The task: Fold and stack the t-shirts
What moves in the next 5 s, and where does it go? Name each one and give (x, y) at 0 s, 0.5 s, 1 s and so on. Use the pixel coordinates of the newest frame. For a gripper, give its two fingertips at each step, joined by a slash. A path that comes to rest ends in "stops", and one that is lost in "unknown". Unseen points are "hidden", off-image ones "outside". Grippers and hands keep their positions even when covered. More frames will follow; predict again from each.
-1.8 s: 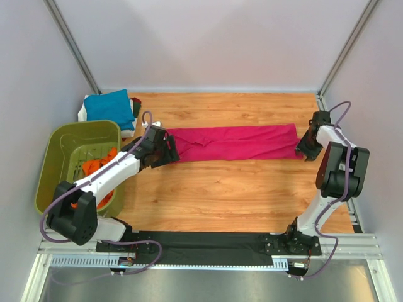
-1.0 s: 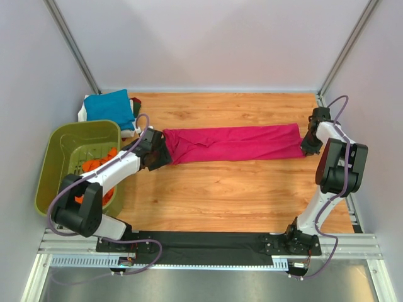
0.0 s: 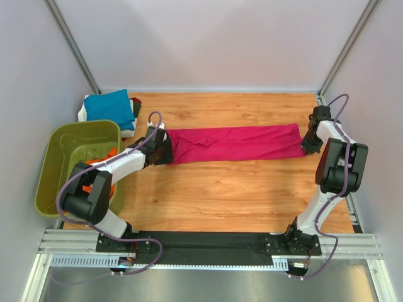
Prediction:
magenta t-shirt: (232, 143) (232, 143) (232, 143) (232, 143) (232, 143) (232, 143) (232, 144) (232, 147) (230, 155) stops
robot's left gripper: (166, 161)/(174, 159) (171, 159)/(172, 159) (168, 149)/(168, 149) (165, 153)/(166, 153) (163, 161)/(170, 161) (163, 161)/(167, 161) (163, 159)/(163, 159) (156, 158)/(156, 158) (153, 174)/(153, 174) (148, 157)/(164, 155) (168, 157)/(182, 151)
robot's right gripper: (307, 154)/(307, 154) (307, 154)/(307, 154) (307, 155)/(307, 155) (307, 156)/(307, 156) (307, 155)/(307, 155) (308, 154)/(308, 154) (307, 156)/(307, 156) (308, 156)/(308, 156) (307, 166)/(307, 166) (301, 144)/(314, 152) (273, 137)/(285, 143)

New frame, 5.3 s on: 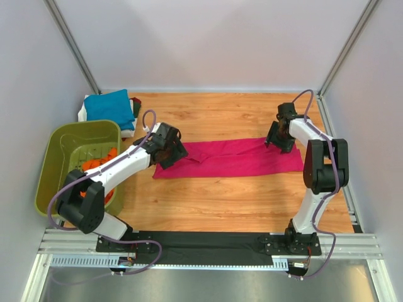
magenta t-shirt: (229, 157) (229, 157) (230, 158) (230, 155) (227, 158) (227, 159) (227, 160) (228, 160) (225, 161) (222, 162) (220, 163)
robot's left gripper: (173, 164)/(186, 155) (171, 170)/(182, 160) (169, 156)/(181, 148) (178, 132)/(190, 129) (189, 120)/(201, 118) (192, 111)/(205, 109) (199, 107)/(212, 102) (199, 123)/(210, 118) (205, 117)/(215, 111) (212, 116)/(223, 111) (214, 115)/(224, 110)
robot's right gripper: (269, 147)/(281, 152) (270, 148)/(282, 153) (272, 161)/(283, 168) (257, 170)/(269, 176) (238, 184)/(249, 192) (228, 165)/(246, 167) (229, 178)/(245, 171) (228, 185)/(244, 180) (220, 190)/(236, 186) (211, 190)/(227, 188) (205, 192)/(222, 192)

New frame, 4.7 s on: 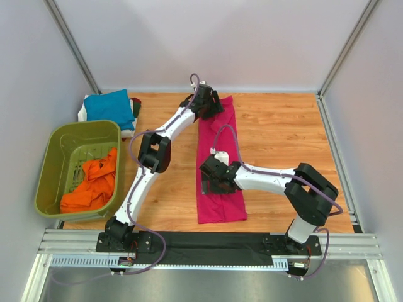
magenta t-shirt: (220, 163) (219, 163) (219, 163) (219, 163) (219, 163) (219, 163) (219, 163) (219, 162) (218, 161) (217, 154) (217, 143)
robot's left gripper: (213, 115)/(224, 111) (213, 114)/(225, 109) (196, 75)/(211, 70) (176, 172)/(190, 170) (189, 213)/(200, 211) (192, 219)/(202, 216) (195, 220)/(201, 217) (196, 218)/(202, 216) (195, 216)/(195, 216) (194, 194)/(194, 194) (191, 159)/(191, 159)
robot's right gripper: (206, 192)/(223, 192) (206, 195)/(225, 194) (231, 145)/(254, 150) (244, 203)/(263, 209) (239, 210)/(252, 216) (238, 214)/(246, 217) (240, 216)/(243, 218) (241, 217)/(243, 218) (242, 216)/(242, 216) (237, 190)/(237, 190) (236, 159)/(236, 159)

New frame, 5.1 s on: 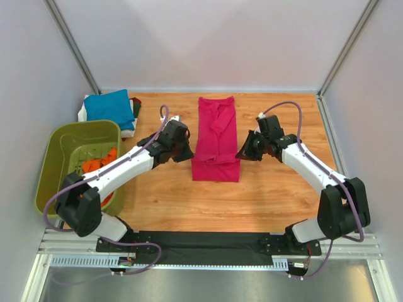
robot's left gripper: (192, 156)/(192, 156) (195, 149)/(195, 149) (197, 143)/(197, 143) (198, 145)/(198, 145) (199, 141)/(199, 141) (195, 135)/(205, 132) (195, 130)/(204, 129) (214, 145)/(214, 145) (211, 135)/(211, 135) (212, 134)/(212, 134) (199, 107)/(206, 107)
robot's right gripper: (236, 157)/(236, 157) (234, 147)/(234, 147) (234, 145)/(234, 145) (234, 144)/(234, 144) (233, 141)/(233, 141) (230, 132)/(236, 135) (236, 130)/(239, 132) (234, 139)/(234, 139) (231, 137)/(231, 137) (232, 136)/(232, 136) (235, 105)/(243, 108)

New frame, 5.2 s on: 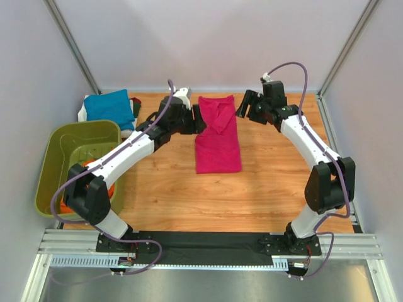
magenta t-shirt: (218, 136) (218, 136) (218, 136) (218, 136) (218, 136) (218, 136) (218, 136) (217, 158) (216, 179) (213, 170) (212, 162)
robot's left gripper: (195, 126)/(206, 126) (199, 151)/(202, 151) (203, 146)/(204, 146) (197, 151)/(204, 151) (189, 172)/(204, 171) (193, 172)/(203, 170) (199, 171)/(199, 171) (195, 198)/(195, 198) (192, 214)/(192, 214) (184, 182)/(184, 182) (182, 163)/(182, 163)
robot's right gripper: (236, 114)/(250, 118) (235, 140)/(245, 143) (234, 153)/(237, 154) (233, 153)/(240, 155) (236, 168)/(247, 172) (235, 168)/(242, 171) (236, 170)/(236, 170) (240, 199)/(240, 199) (246, 217)/(246, 217) (240, 178)/(240, 178) (236, 157)/(236, 157)

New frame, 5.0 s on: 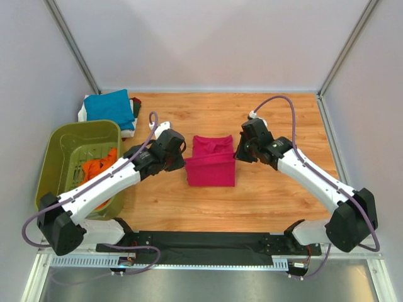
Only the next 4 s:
magenta t-shirt: (212, 161) (213, 161) (214, 156) (214, 151) (214, 148) (213, 139) (215, 136) (217, 132) (218, 130)
robot's left gripper: (182, 162)/(182, 162) (186, 156)/(186, 156) (187, 147)/(187, 147) (188, 140)/(188, 140) (188, 135)/(188, 135) (189, 126)/(189, 126) (194, 119)/(194, 119) (183, 115)/(198, 111) (201, 102)/(201, 102)
robot's right gripper: (236, 156)/(236, 156) (236, 153)/(236, 153) (234, 143)/(234, 143) (233, 138)/(233, 138) (234, 133)/(234, 133) (236, 127)/(236, 127) (238, 122)/(238, 122) (232, 110)/(242, 114) (230, 106)/(230, 106)

